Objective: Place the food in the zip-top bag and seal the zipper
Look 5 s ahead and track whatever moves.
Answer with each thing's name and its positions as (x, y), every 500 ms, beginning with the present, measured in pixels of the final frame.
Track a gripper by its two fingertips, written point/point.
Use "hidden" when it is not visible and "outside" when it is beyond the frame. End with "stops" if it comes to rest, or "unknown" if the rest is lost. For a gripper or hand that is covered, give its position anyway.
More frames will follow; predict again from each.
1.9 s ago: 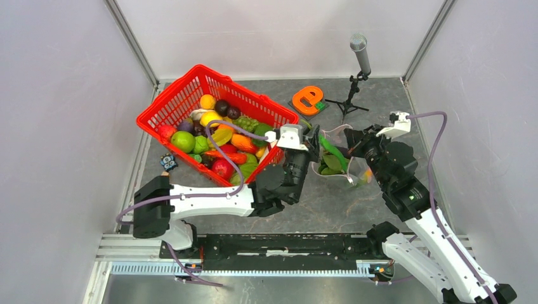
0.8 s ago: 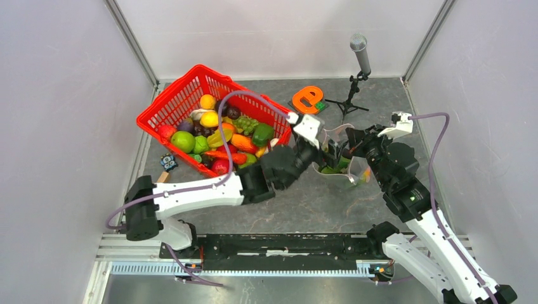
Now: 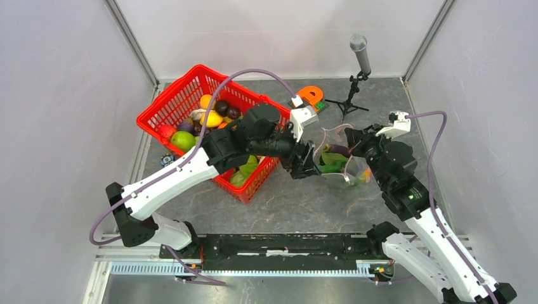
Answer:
robot's left gripper: (310, 155)/(321, 172) (309, 171)/(313, 176) (309, 166)/(309, 166) (328, 164)/(328, 164) (326, 160)/(338, 172) (305, 134)/(325, 152) (239, 115)/(263, 119) (225, 126)/(247, 127) (227, 117)/(244, 113) (229, 115)/(239, 111) (226, 104)/(235, 102)

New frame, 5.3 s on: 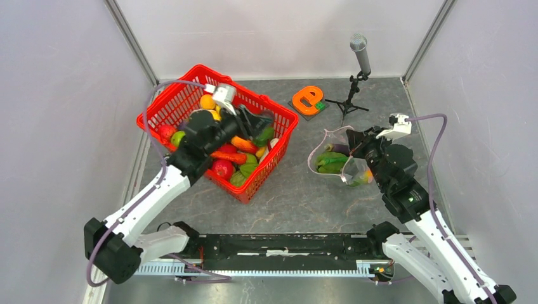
dark round plum: hidden hidden hidden (228, 113) (228, 113) hidden hidden hidden hidden (228, 96) (259, 104)
robot's left gripper: (263, 116)/(271, 119) (316, 145)/(322, 153) (330, 152)/(338, 160) (332, 146)/(346, 160) (307, 130)/(325, 149) (228, 114)/(252, 115) (211, 120)/(232, 117) (218, 110)/(237, 109) (221, 114)/(233, 114) (219, 107)/(232, 107) (242, 91)/(253, 94)

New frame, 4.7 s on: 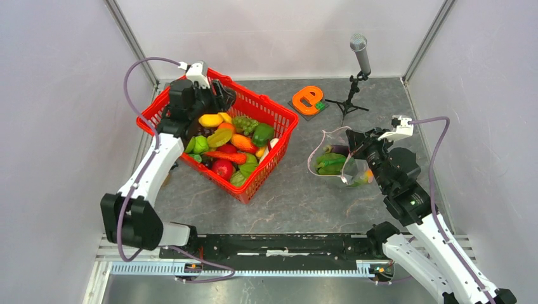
clear zip-top bag with pink zipper: (340, 157) (339, 157) (338, 157) (338, 157) (338, 157) (338, 157) (338, 157) (338, 157) (329, 166) (322, 176) (323, 174)
dark round plum: (228, 96) (288, 112) (317, 143) hidden hidden hidden hidden hidden hidden (301, 185) hidden
long green chili pepper: (331, 162) (330, 162) hidden (330, 164) (329, 163) (328, 161) (328, 161) (327, 161) (320, 164) (313, 168) (314, 168)
robot's left gripper: (220, 97)/(233, 97) (281, 111)/(289, 120) (319, 146)/(325, 159) (326, 147)/(335, 159) (326, 142)/(339, 159) (306, 130)/(322, 149) (249, 115)/(272, 125) (243, 131)/(263, 136) (256, 132)/(271, 136) (252, 133)/(267, 137) (246, 126)/(262, 131)
robot's right gripper: (349, 129)/(350, 129) (346, 129)/(347, 129) (345, 129)/(345, 129) (345, 129)/(346, 129) (346, 129)/(347, 129) (347, 129)/(348, 129) (347, 129)/(348, 129) (347, 129)/(348, 129) (349, 129)/(350, 129) (326, 139)/(336, 139) (292, 179)/(309, 169)

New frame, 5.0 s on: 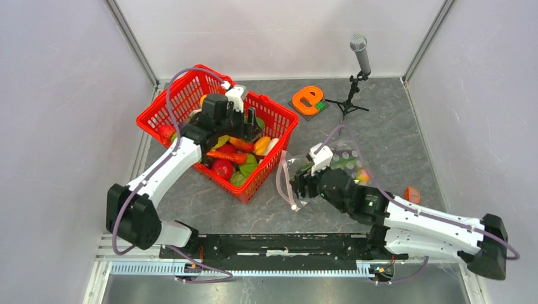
clear zip-top bag with pink zipper: (323, 174) (324, 172) (325, 171) (327, 170) (328, 167) (328, 162) (323, 160) (323, 160) (326, 161) (329, 161) (334, 160)
dark round plum: hidden hidden hidden hidden (307, 179) (315, 172) (310, 170) (309, 171) (310, 170) hidden (319, 161)
green bell pepper: (254, 128) (247, 125) (247, 125) (247, 125) (246, 124) (245, 122) (259, 115) (297, 146) (322, 152) (328, 150) (334, 153)
robot's left gripper: (245, 126)/(260, 130) (233, 125)/(250, 129) (231, 125)/(248, 128) (230, 126)/(248, 130) (226, 128)/(243, 131) (233, 121)/(251, 125) (248, 114)/(263, 122) (288, 142)/(299, 156) (312, 145)/(325, 158) (320, 135)/(334, 149) (324, 128)/(339, 146)
robot's right gripper: (291, 180)/(308, 170) (284, 180)/(305, 168) (283, 178)/(303, 169) (304, 171)/(304, 171) (317, 160)/(317, 160) (334, 149)/(334, 149) (330, 142)/(330, 142) (328, 143)/(328, 143) (333, 143)/(333, 143) (338, 141)/(338, 141) (351, 138)/(351, 138)

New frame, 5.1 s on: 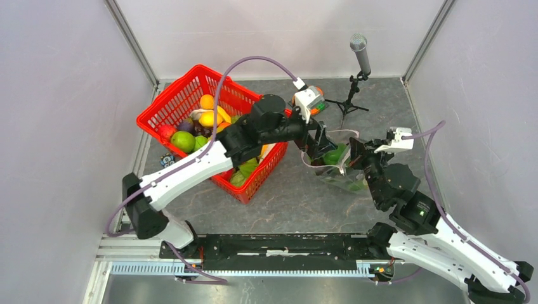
clear zip-top bag with pink zipper: (335, 160) (330, 158) (320, 180) (321, 184) (324, 180) (326, 176) (324, 173) (318, 167) (304, 156) (298, 155) (296, 157)
dark round plum: (319, 161) (319, 172) (324, 197) (337, 190) (335, 189) (334, 186) (333, 182) (330, 179) hidden hidden hidden
green bell pepper: (335, 154) (334, 150) (317, 175) (309, 182) (315, 181) (318, 180) hidden hidden (296, 150) stops
long green chili pepper: hidden (316, 161) (310, 193) (318, 199) (318, 198) (319, 196) (319, 193) (313, 186) (303, 172) (295, 170) (289, 171)
robot's left gripper: (322, 127)/(337, 146) (294, 118)/(312, 139) (294, 141)/(303, 166) (296, 174)/(300, 200) (309, 172)/(317, 195) (309, 171)/(316, 190) (316, 176)/(316, 178) (305, 170)/(305, 170) (278, 149)/(278, 149) (268, 146)/(268, 146) (266, 144)/(266, 144)
robot's right gripper: (351, 137)/(351, 137) (347, 128)/(347, 128) (324, 150)/(324, 150) (321, 148)/(321, 148) (321, 143)/(321, 143) (323, 139)/(323, 139) (321, 139)/(321, 139) (328, 134)/(328, 134) (325, 129)/(337, 119) (358, 127)/(374, 124) (337, 154)/(346, 141)

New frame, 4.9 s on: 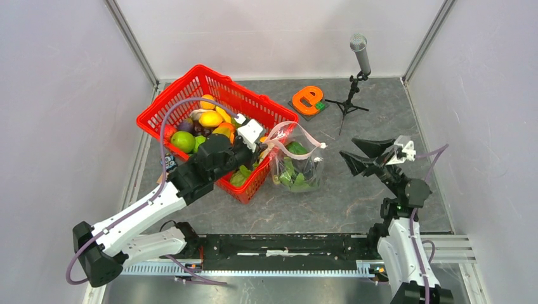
clear zip-top bag with pink zipper: (296, 157) (295, 158) (295, 159) (295, 159) (295, 159) (296, 156) (298, 157) (299, 162) (297, 168) stops
green bell pepper: (296, 151) (296, 152) (296, 152) (296, 152) (295, 152) (294, 153) (293, 156) (294, 157) (292, 163) stops
long green chili pepper: (289, 170) (289, 171) (288, 171) (288, 171) (288, 172) (291, 167) (292, 169) (293, 176) (299, 185) (301, 188) (301, 189)
robot's left gripper: (266, 144)/(266, 144) (266, 145)/(266, 145) (266, 145)/(266, 145) (266, 146)/(266, 146) (266, 146)/(266, 146) (264, 146)/(264, 146) (261, 147)/(261, 147) (272, 124)/(284, 146) (329, 135)/(333, 159) (335, 141)/(337, 153) (335, 142)/(337, 148)
robot's right gripper: (341, 149)/(352, 138) (323, 158)/(328, 144) (318, 155)/(322, 143) (317, 156)/(319, 146) (316, 152)/(317, 151) (323, 138)/(323, 138) (339, 138)/(339, 138) (335, 144)/(335, 144) stops

